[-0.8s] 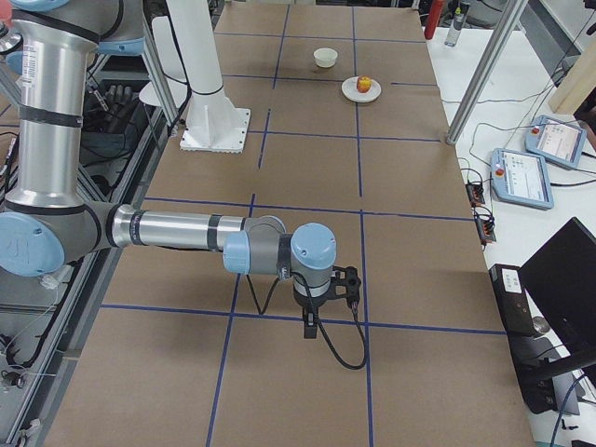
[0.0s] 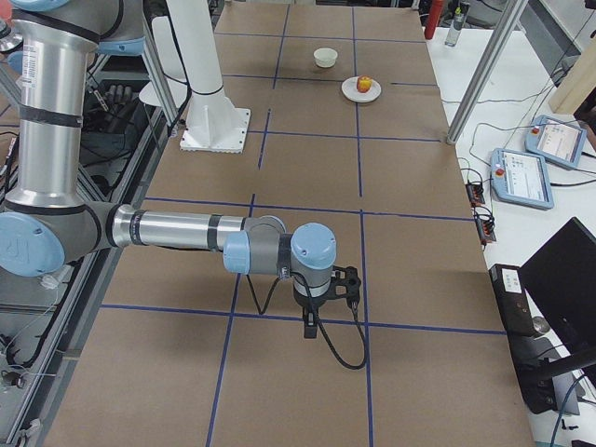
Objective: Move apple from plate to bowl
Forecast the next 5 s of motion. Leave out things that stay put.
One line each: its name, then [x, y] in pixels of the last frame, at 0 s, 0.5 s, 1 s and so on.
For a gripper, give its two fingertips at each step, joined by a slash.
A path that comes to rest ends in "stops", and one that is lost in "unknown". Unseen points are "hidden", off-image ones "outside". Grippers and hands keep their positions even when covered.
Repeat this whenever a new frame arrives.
red-yellow apple: [363, 85] [363, 85] [363, 85] [363, 85] [363, 85] [363, 85] [363, 78] [363, 54] [344, 38] [336, 43] [328, 47]
right gripper: outside outside outside [369, 74]/[366, 64] [368, 79]/[365, 70] [367, 84]/[364, 77] [366, 80]/[363, 74] [366, 56]/[363, 50] [345, 41]/[344, 34] [338, 46]/[336, 39] [330, 51]/[328, 44]

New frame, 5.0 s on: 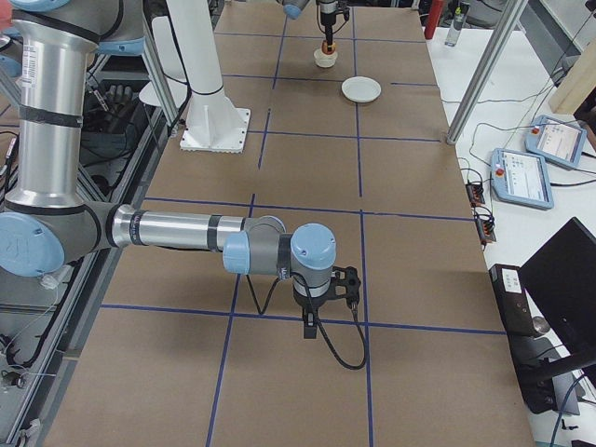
right gripper: [330, 51]/[328, 45] [325, 56]/[324, 50] [325, 57]/[324, 49] [325, 56]/[324, 47] [334, 30]/[333, 22] outside outside outside outside outside outside

